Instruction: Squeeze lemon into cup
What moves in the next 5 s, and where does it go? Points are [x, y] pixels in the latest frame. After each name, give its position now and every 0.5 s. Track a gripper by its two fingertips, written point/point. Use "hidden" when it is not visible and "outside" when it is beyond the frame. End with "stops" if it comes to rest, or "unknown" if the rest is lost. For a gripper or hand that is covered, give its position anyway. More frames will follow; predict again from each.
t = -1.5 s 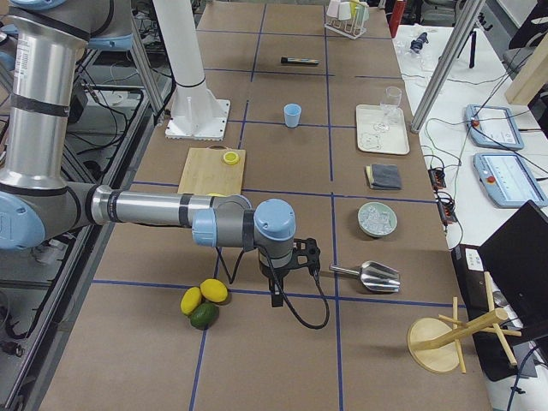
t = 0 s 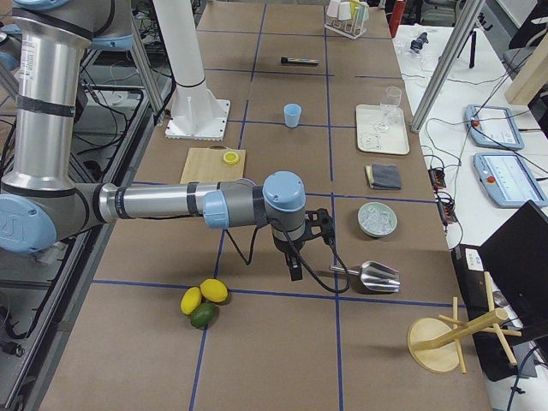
robot's left gripper: outside outside outside outside outside outside outside/[307, 0] outside/[302, 1] stops
robot's right gripper: [289, 248]/[295, 277] [290, 239]/[297, 267] [297, 213]/[308, 239] [291, 177]/[300, 199] [275, 152]/[279, 172] [249, 139]/[249, 157] [234, 139]/[233, 156] [229, 145]/[230, 161] [230, 150]/[230, 165] stops

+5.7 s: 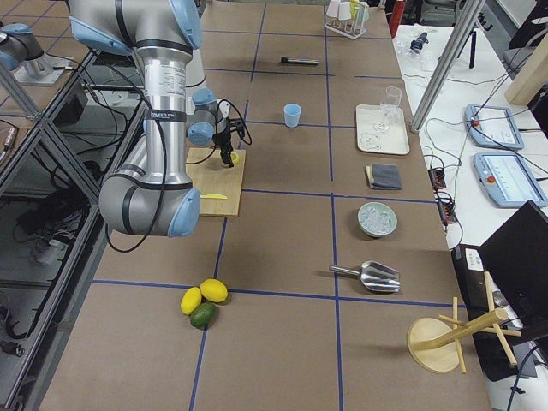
lemon slice: [231, 157] [232, 157] [232, 157] [233, 153] [236, 146] [238, 139] [255, 117] [274, 104] [292, 100] [296, 104] [293, 110]
robot's right gripper: [231, 153]/[232, 167] [231, 153]/[232, 167] [233, 153]/[233, 165] [234, 154]/[235, 164] [235, 150]/[235, 160] [238, 138]/[238, 148] [254, 112]/[254, 121] [282, 98]/[280, 106] [299, 96]/[298, 104] [297, 106]/[297, 109] [295, 105]/[295, 109]

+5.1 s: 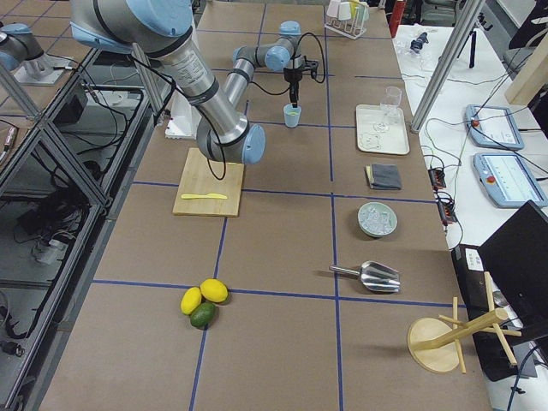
steel muddler with black tip: [300, 61] [300, 61] [300, 61] [300, 61] [300, 61] [300, 61] [300, 61] [300, 61] [300, 61] [304, 58] [313, 52]
robot's left gripper: outside/[298, 1] outside/[299, 4] [309, 10]/[304, 18] [310, 19]/[305, 26] [308, 33]/[306, 40] [305, 48]/[305, 55] [303, 58]/[303, 64] [301, 64]/[301, 70] [300, 67]/[299, 72] [301, 68]/[301, 70] [320, 63]/[317, 66]
robot's right gripper: [295, 104]/[295, 108] [304, 100]/[305, 113] [321, 135]/[331, 150] [308, 203]/[322, 223] [288, 243]/[302, 267] [270, 260]/[280, 287] [263, 265]/[271, 294] [259, 269]/[267, 298] stops

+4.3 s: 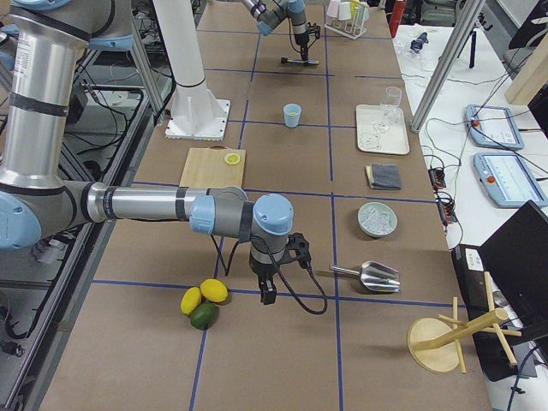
steel muddler with black tip: [300, 61] [309, 55] [318, 48] [318, 46] [309, 46] [304, 55] [302, 71] [300, 83] [298, 89] [296, 95] [293, 97]
robot's left gripper: [299, 68]/[299, 72] [311, 65]/[309, 68] [324, 59]/[321, 61] [316, 46]/[311, 47] [304, 45]/[298, 45] [302, 60]/[296, 61] [299, 79]/[293, 80] [298, 85]/[293, 87] [297, 90]/[292, 92] [294, 97]/[289, 99] [292, 100]/[287, 102]
robot's right gripper: [257, 271]/[264, 300] [257, 270]/[264, 300] [256, 272]/[262, 301] [254, 274]/[259, 305] [253, 276]/[257, 307] [252, 278]/[256, 310] [251, 279]/[255, 311] [250, 280]/[254, 312] [250, 281]/[252, 313] [248, 284]/[251, 316] [247, 287]/[249, 319]

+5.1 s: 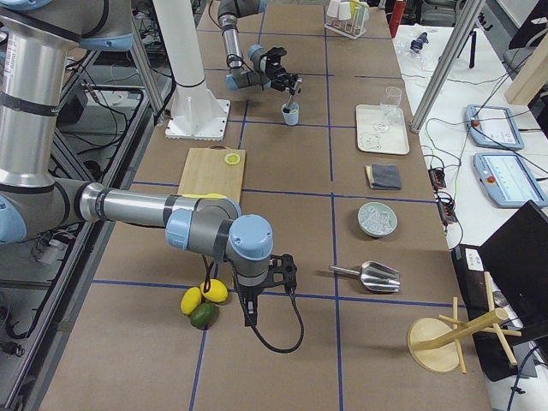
steel muddler with black tip: [292, 98] [299, 85] [307, 72] [313, 59] [314, 46] [313, 39] [310, 50] [306, 60] [305, 66] stops
robot's left gripper: [291, 99]/[286, 101] [295, 83]/[290, 85] [303, 72]/[297, 74] [314, 67]/[310, 68] [317, 47]/[316, 50] [313, 47]/[313, 50] [310, 62]/[311, 66] [305, 70]/[305, 73] [304, 71]/[304, 75] [304, 66]/[303, 77] [305, 50]/[302, 59]

